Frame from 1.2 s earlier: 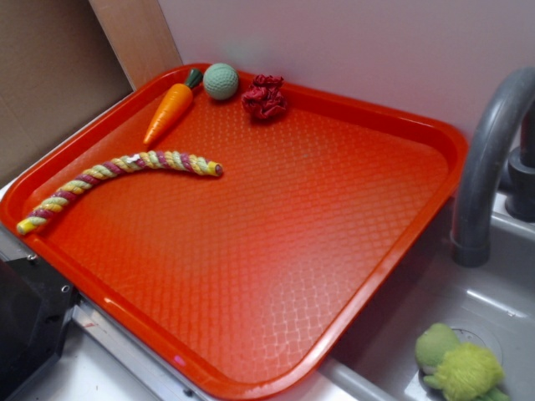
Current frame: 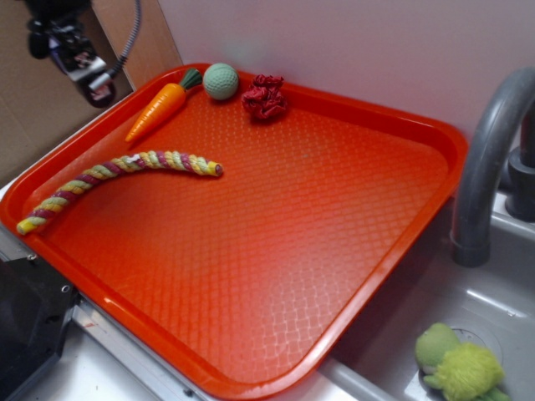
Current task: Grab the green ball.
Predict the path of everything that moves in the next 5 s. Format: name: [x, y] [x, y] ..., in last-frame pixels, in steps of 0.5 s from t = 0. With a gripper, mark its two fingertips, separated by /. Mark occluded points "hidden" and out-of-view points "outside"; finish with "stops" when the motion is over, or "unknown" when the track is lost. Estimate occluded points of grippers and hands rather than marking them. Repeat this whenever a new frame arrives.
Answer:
green dimpled ball: [221, 81] [221, 81] [221, 81] [221, 81] [221, 81] [221, 81] [220, 81] [219, 82] [217, 82] [220, 87] [222, 92]
robot's right gripper: [83, 66]/[110, 89] [147, 66]/[167, 89] [175, 54]/[195, 76] [197, 45]/[218, 69] [192, 48]/[214, 69] [192, 47]/[215, 68] [200, 73]/[219, 94] [203, 75]/[217, 90] [211, 82]/[219, 92] [207, 66]/[222, 88] [218, 71]/[235, 95]

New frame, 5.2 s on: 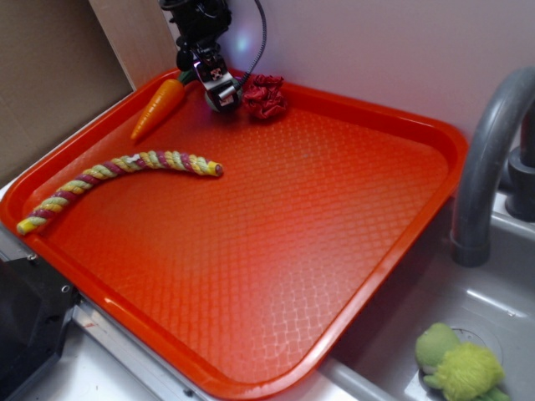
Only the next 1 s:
robot's right gripper: [222, 74]/[239, 98] [230, 86]/[244, 105] [231, 90]/[240, 105]

